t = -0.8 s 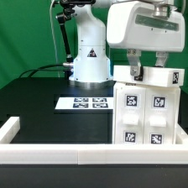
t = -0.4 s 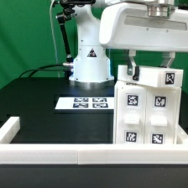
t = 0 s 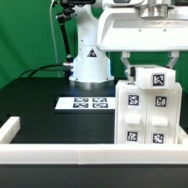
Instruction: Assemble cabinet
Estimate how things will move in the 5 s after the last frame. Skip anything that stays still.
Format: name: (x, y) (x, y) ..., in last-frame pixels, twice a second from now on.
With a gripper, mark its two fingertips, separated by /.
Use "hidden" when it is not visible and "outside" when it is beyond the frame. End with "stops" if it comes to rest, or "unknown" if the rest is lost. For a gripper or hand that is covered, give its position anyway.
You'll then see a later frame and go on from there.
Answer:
white cabinet top: (152, 76) (147, 76) (147, 76) (150, 76) (152, 77) stops
gripper: (135, 76)/(163, 75) (133, 77)/(163, 76) (136, 78)/(162, 77) (142, 77)/(158, 78) (148, 77)/(156, 79) (147, 73)/(162, 75) (148, 62)/(167, 60) (140, 63)/(178, 60) (137, 64)/(180, 61) (136, 64)/(173, 61) (146, 67)/(166, 63)

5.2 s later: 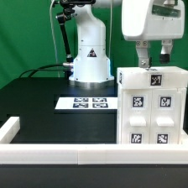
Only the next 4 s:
white cabinet top: (153, 78) (153, 77) (152, 77) (151, 77) (149, 77) (147, 77) stops
white cabinet body with doors: (151, 118) (150, 118) (150, 117) (149, 117) (146, 117) (144, 116) stops
gripper: (147, 67)/(163, 63) (155, 70)/(151, 65) (157, 82)/(147, 75) (153, 80)/(147, 76) (146, 80)/(150, 76) (139, 81)/(152, 76) (138, 78)/(154, 74) (141, 67)/(161, 65) (140, 68)/(160, 66)

